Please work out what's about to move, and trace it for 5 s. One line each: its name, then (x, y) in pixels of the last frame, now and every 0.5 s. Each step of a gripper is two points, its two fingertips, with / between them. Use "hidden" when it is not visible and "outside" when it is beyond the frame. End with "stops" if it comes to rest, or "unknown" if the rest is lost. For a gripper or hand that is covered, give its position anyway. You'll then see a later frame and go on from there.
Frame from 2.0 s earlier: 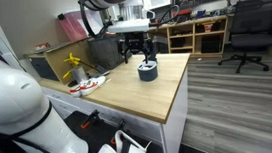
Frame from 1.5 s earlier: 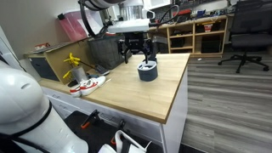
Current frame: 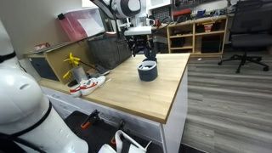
dark blue ring with hinged lid: (150, 59) (150, 59) (150, 59) (150, 59) (150, 59) (150, 59) (150, 59) (150, 59) (149, 59) (147, 61) (143, 64)
gripper: (149, 56)/(136, 57) (147, 54)/(135, 55) (149, 53)/(137, 55) (149, 52)/(137, 53) (150, 50)/(139, 52) (149, 53)/(139, 56) (150, 58)/(141, 60) (150, 61)/(141, 63) (150, 65)/(143, 67) (144, 67)/(142, 68) (138, 70)/(137, 70)

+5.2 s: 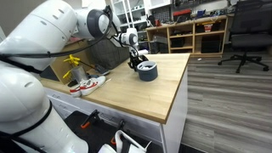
dark blue ring with hinged lid: (141, 65) (135, 68) (132, 71) (129, 75) stops
gripper: (136, 71)/(135, 72) (131, 76)/(130, 76) (128, 78)/(127, 78) (123, 84)/(121, 85) (126, 72)/(120, 76) (127, 57)/(118, 62) (137, 49)/(128, 54) (146, 57)/(138, 61) (149, 65)/(142, 69) (148, 69)/(142, 73) (145, 73)/(144, 74)

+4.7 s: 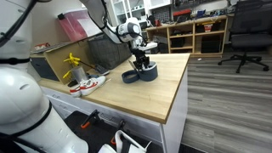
gripper: (147, 71)/(143, 74) (145, 72)/(145, 73) (145, 73)/(144, 74) (143, 75)/(142, 75) (145, 72)/(140, 75) (141, 58)/(133, 64) (130, 56)/(120, 61) (122, 59)/(111, 63) (128, 62)/(118, 65) (132, 62)/(123, 63) (125, 64)/(117, 64)

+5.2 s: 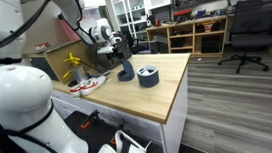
dark blue ring with hinged lid: (126, 72) (126, 72) (126, 72) (126, 72) (126, 72) (126, 72) (126, 72) (126, 70) (128, 64) (132, 58) (136, 54)
gripper: (122, 63)/(114, 64) (120, 55)/(111, 56) (118, 59)/(107, 60) (123, 62)/(112, 65) (128, 63)/(118, 66) (131, 64)/(123, 66) (129, 65)/(126, 66) (128, 63)/(127, 64) (130, 55)/(130, 56) (134, 47)/(133, 47) (138, 44)/(137, 45)

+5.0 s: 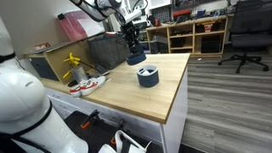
dark blue ring with hinged lid: (136, 54) (139, 54) (143, 55) (145, 58) (146, 60) (145, 62) (146, 60) (147, 61) (147, 61) (145, 60) (143, 59)
gripper: (138, 44)/(137, 45) (140, 43)/(139, 44) (144, 44)/(143, 44) (146, 47)/(145, 48) (148, 50)/(148, 51) (148, 52)/(147, 53) (148, 49)/(147, 49) (149, 51)/(148, 52) (150, 52)/(150, 52) (147, 50)/(147, 51) (145, 50)/(144, 50)

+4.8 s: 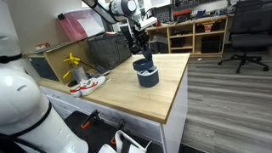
dark blue ring with hinged lid: (144, 60) (142, 57) (143, 55) (143, 54) (145, 60) (150, 64) stops
gripper: (146, 50)/(145, 51) (145, 48)/(144, 48) (146, 45)/(145, 46) (146, 44)/(145, 45) (147, 43)/(146, 43) (148, 39)/(139, 43) (146, 42)/(133, 45) (141, 43)/(129, 44) (137, 42)/(125, 42) (133, 46)/(123, 45) (132, 48)/(126, 47)

